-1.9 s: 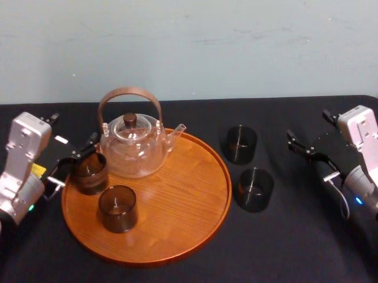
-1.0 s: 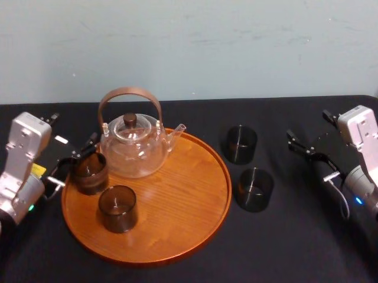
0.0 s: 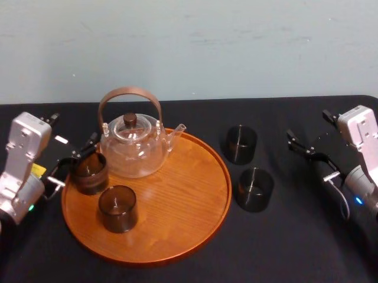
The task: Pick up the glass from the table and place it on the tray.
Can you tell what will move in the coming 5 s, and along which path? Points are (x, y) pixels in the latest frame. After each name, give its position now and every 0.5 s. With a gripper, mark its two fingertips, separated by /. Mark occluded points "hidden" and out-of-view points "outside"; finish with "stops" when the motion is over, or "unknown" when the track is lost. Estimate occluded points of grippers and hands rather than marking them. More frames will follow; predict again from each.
robot's right gripper: (291, 130)/(324, 112) (295, 135)/(328, 117) (300, 157)/(331, 138) (290, 191)/(317, 167) (277, 212)/(298, 184) (265, 207)/(286, 181) (258, 204)/(281, 180) (252, 196)/(274, 173) (245, 191)/(267, 169) (243, 192)/(264, 170) (244, 191)/(263, 170)

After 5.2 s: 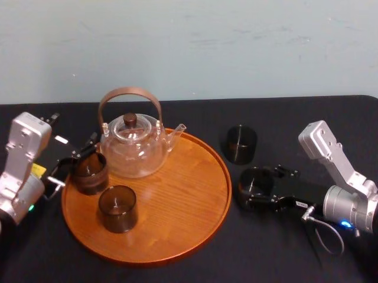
smoky brown glass: (256, 189) (258, 183) (258, 165) (228, 165) (197, 183) (180, 203) (178, 216) (177, 218) stops
robot's right gripper: (244, 191)/(263, 170) (246, 186)/(266, 165) (247, 167)/(266, 145) (215, 169)/(233, 143) (183, 187)/(198, 158) (170, 210)/(183, 179) (168, 222)/(181, 192) (167, 224)/(180, 195) (167, 223)/(181, 193) (167, 225)/(182, 193) (171, 227)/(186, 194)

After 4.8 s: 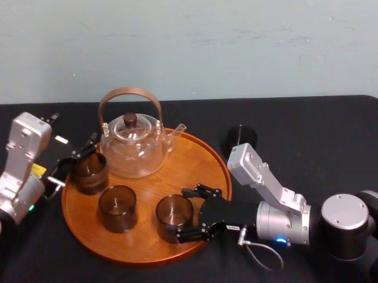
robot's right gripper: (167, 225)/(182, 193) (185, 227)/(199, 193) (218, 196)/(236, 166) (246, 164)/(271, 144) (253, 157)/(280, 141) (250, 152)/(277, 139) (244, 149)/(270, 135) (236, 146)/(262, 131) (231, 144)/(257, 130) stops

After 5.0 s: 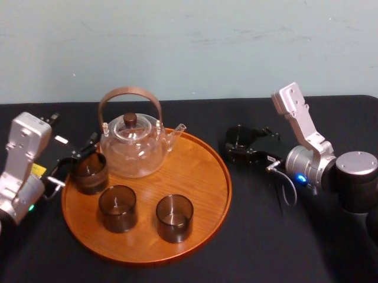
smoky brown glass: (239, 144) (240, 144) (240, 144) (241, 132) (233, 130) (212, 143) (195, 156) (194, 167) (195, 172) stops
robot's right gripper: (228, 144)/(254, 130) (230, 143)/(252, 131) (229, 144)/(252, 131) (230, 136)/(253, 123) (230, 120)/(254, 104) (204, 144)/(224, 122) (185, 160)/(203, 136) (185, 172)/(202, 149) (186, 177)/(202, 154) (186, 178)/(203, 155) (188, 179)/(204, 157)

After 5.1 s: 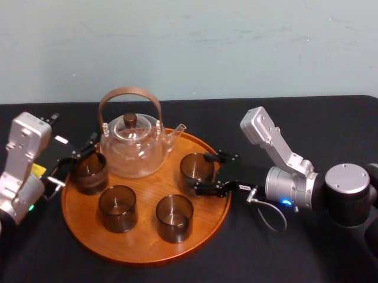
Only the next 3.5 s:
robot's right gripper: (188, 179)/(204, 157) (187, 180)/(206, 155) (187, 180)/(205, 155) (203, 186)/(221, 160) (234, 177)/(252, 149) (261, 126)/(289, 110) (276, 126)/(307, 114) (275, 140)/(306, 128)

